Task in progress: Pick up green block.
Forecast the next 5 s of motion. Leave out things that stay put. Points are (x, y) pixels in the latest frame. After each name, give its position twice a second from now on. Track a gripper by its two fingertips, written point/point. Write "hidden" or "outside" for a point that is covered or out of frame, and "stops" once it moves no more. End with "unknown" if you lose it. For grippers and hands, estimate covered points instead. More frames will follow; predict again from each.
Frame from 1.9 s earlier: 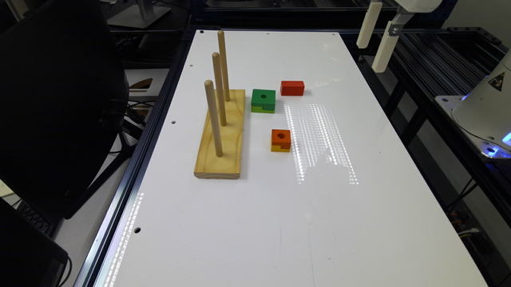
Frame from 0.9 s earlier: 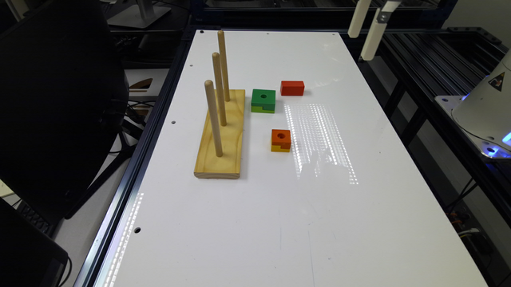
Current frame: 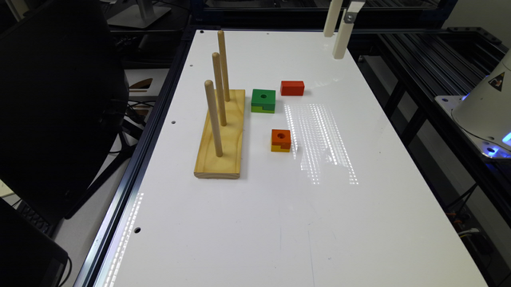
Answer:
robot gripper: (338, 57)/(328, 35) (321, 54)/(313, 33) (307, 54)/(301, 32) (295, 52)/(290, 31) (282, 68)/(278, 46) (278, 79)/(275, 57) (278, 85)/(275, 62) (277, 95)/(274, 73) (275, 105)/(273, 82) (273, 104)/(272, 81) (269, 103)/(269, 79)

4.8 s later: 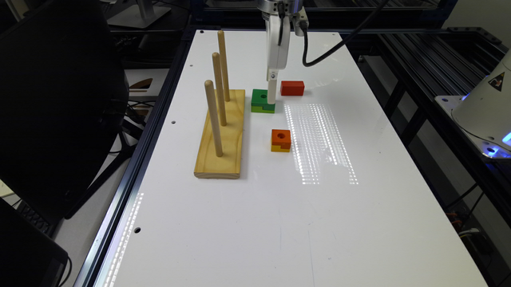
robot gripper: (271, 103)/(270, 80) (267, 102)/(267, 79) (268, 104)/(267, 81) (268, 108)/(267, 85) (267, 109)/(266, 86) (267, 109)/(266, 86) (267, 111)/(266, 88) (267, 117)/(267, 95) (263, 118)/(263, 96) (260, 115)/(261, 98) (260, 109)/(261, 92)

